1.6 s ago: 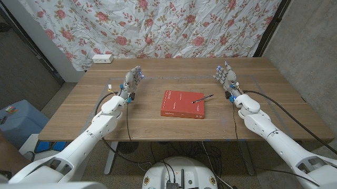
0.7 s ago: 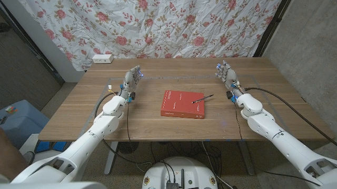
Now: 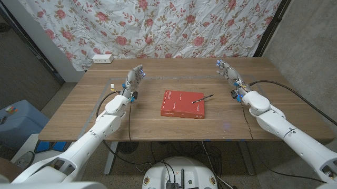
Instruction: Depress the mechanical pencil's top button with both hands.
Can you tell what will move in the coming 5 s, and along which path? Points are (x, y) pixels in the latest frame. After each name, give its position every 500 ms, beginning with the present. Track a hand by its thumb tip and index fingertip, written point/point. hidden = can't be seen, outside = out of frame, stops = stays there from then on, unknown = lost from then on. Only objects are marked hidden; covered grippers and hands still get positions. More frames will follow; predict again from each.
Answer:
left robot hand: (140, 69)/(142, 65) (140, 70)/(142, 65) (141, 70)/(142, 66) (140, 71)/(142, 67) (140, 72)/(141, 68) (139, 72)/(141, 69) (138, 73)/(140, 69) (137, 73)/(140, 69) (136, 74)/(138, 71) stops
right robot hand: (217, 71)/(217, 63) (213, 73)/(215, 64) (210, 74)/(212, 66) (208, 79)/(208, 70) (208, 84)/(206, 73) (211, 88)/(204, 76) (210, 92)/(203, 80) (210, 96)/(204, 83) (211, 97)/(204, 86) (212, 98)/(204, 89) (212, 99)/(205, 91)

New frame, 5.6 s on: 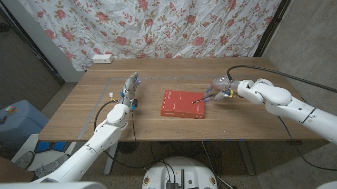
right robot hand: (214, 99)/(206, 92) (213, 99)/(207, 93) (213, 99)/(207, 93) (212, 99)/(207, 94) (212, 98)/(207, 95) (211, 98)/(207, 95) (210, 98)/(208, 95) (210, 97)/(208, 95) (210, 97)/(208, 95) (211, 95)/(209, 94) (212, 92)/(210, 91)

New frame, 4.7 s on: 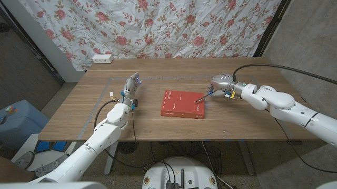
black mechanical pencil: (204, 97) (205, 92) (204, 89) (203, 85) (202, 81) (203, 78) (203, 76) (204, 74) (203, 73) stops
left robot hand: (135, 76)/(137, 72) (137, 73)/(140, 69) (144, 68)/(146, 64) (152, 65)/(153, 60) (160, 64)/(161, 59) (166, 63)/(167, 58) (172, 62)/(172, 56) (177, 61)/(177, 56) (181, 62)/(182, 56) (185, 64)/(185, 58) (187, 66)/(188, 59)
right robot hand: (211, 94)/(210, 93) (212, 91)/(211, 89) (211, 88)/(210, 86) (210, 86)/(209, 83) (209, 83)/(208, 80) (209, 81)/(208, 79) (210, 79)/(208, 77) (210, 78)/(208, 77) (209, 78)/(207, 76) stops

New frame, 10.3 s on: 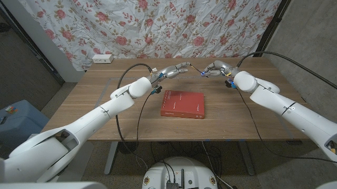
black mechanical pencil: (199, 71) (199, 71) (200, 71) (199, 71) (199, 71) (199, 72) (200, 72) (200, 73) (201, 76) (202, 80) (203, 84)
left robot hand: (188, 70)/(190, 64) (188, 70)/(191, 64) (189, 70)/(191, 64) (188, 70)/(190, 64) (186, 69)/(189, 63) (183, 67)/(184, 59) (177, 62)/(177, 55) (170, 59)/(169, 52) (161, 56)/(160, 51) (154, 55)/(152, 52) (146, 56)/(145, 53)
right robot hand: (204, 75)/(202, 74) (204, 75)/(202, 74) (205, 75)/(202, 74) (205, 75)/(202, 74) (205, 75)/(203, 74) (205, 76)/(203, 75) (206, 76)/(204, 74) (207, 76)/(205, 75) (208, 78)/(206, 77) (209, 82)/(208, 80) (211, 85)/(210, 83)

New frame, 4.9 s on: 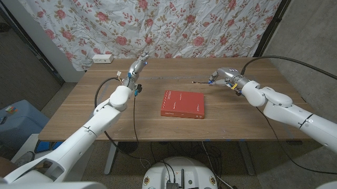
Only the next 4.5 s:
black mechanical pencil: (203, 83) (202, 87) (201, 91) (200, 94) (200, 96) stops
left robot hand: (148, 56)/(146, 53) (142, 58)/(141, 55) (139, 61)/(139, 58) (137, 64)/(137, 60) (137, 66)/(137, 63) (137, 68)/(138, 65) (137, 70)/(138, 66) (136, 71)/(137, 67) (135, 71)/(136, 67) (133, 71)/(134, 67)
right robot hand: (211, 84)/(210, 82) (210, 88)/(209, 86) (209, 91)/(208, 89) (207, 93)/(206, 91) (207, 95)/(206, 93) (207, 96)/(206, 94) (207, 98)/(206, 94) (206, 100)/(204, 93) (205, 101)/(203, 91) (205, 100)/(204, 89)

